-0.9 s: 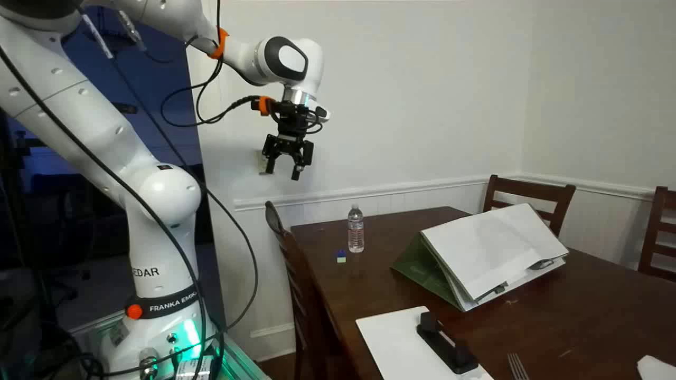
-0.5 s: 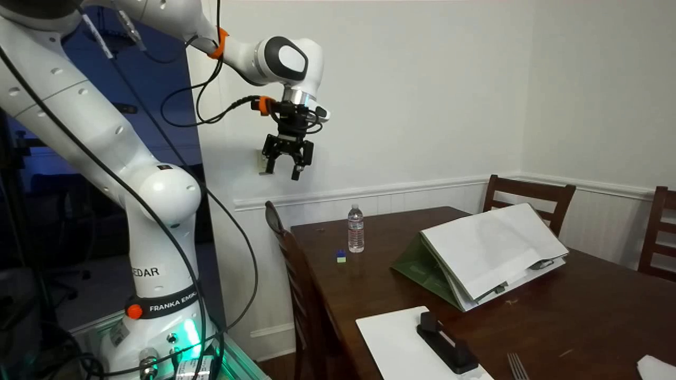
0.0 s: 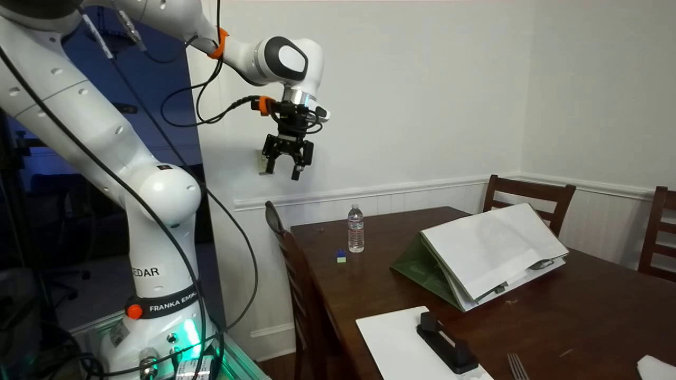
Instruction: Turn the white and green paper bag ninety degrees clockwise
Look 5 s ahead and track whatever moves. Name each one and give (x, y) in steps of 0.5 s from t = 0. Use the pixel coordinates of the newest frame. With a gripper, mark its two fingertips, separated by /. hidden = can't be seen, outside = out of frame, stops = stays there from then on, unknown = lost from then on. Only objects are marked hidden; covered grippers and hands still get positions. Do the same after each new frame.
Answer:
white and green paper bag: (478, 257) (478, 257) (478, 257) (478, 257) (478, 257) (478, 257) (478, 256) (488, 256) (503, 258) stops
gripper: (295, 180)/(272, 174) (340, 184)/(316, 180) (397, 193)/(375, 190) (435, 201)/(413, 198) (459, 210)/(437, 205) (457, 224)/(437, 217) (449, 232)/(440, 228) (445, 229)/(445, 229) (443, 229)/(443, 229) (439, 216)/(439, 215) (439, 215)/(439, 215)

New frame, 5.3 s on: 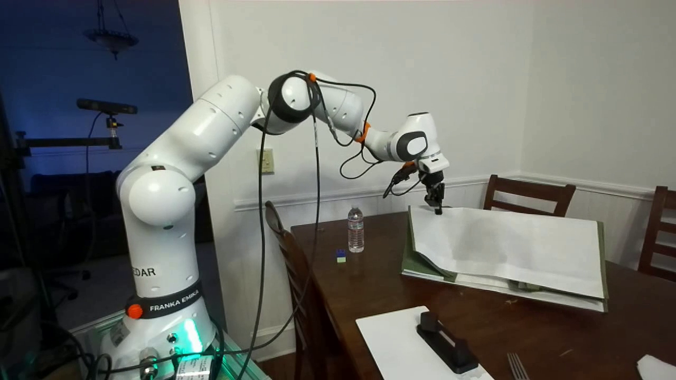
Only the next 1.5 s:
white and green paper bag: (506, 255) (502, 255) (513, 254) (522, 256)
gripper: (439, 214)/(440, 213) (441, 209)/(441, 209) (454, 202)/(455, 201) (450, 200)/(457, 191)

